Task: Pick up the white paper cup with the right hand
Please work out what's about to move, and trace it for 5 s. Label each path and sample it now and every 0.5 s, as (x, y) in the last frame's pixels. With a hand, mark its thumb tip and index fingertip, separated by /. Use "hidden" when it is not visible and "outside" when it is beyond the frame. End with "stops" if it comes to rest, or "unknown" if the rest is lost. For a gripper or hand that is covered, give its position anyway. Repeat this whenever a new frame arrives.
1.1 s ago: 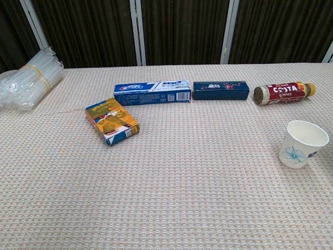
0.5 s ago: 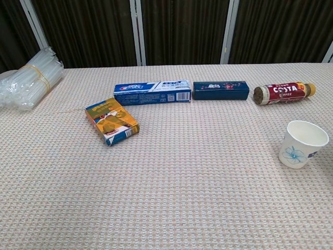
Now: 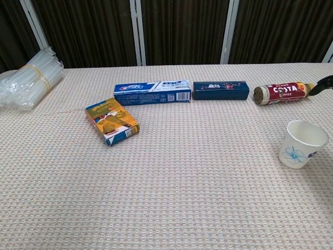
white paper cup: (302, 144) (302, 144) (299, 140) (291, 136) (282, 138) (295, 136) (295, 137) (292, 135) (276, 122) (271, 124) (279, 138)
right robot hand: (332, 146)/(309, 94) (321, 156)/(298, 107) (307, 151)/(292, 113) (293, 142)/(288, 115) (286, 145)/(286, 113) (311, 147)/(303, 102) (300, 155)/(289, 120) (286, 151)/(280, 123) (267, 130)/(273, 107) (262, 127)/(276, 107) (271, 139)/(288, 117)

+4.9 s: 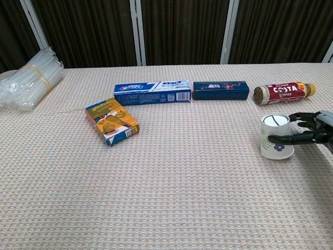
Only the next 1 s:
white paper cup: (276, 137) (289, 141) (289, 141)
right robot hand: (268, 138)/(285, 119) (281, 144)/(302, 108) (332, 136)/(324, 99)

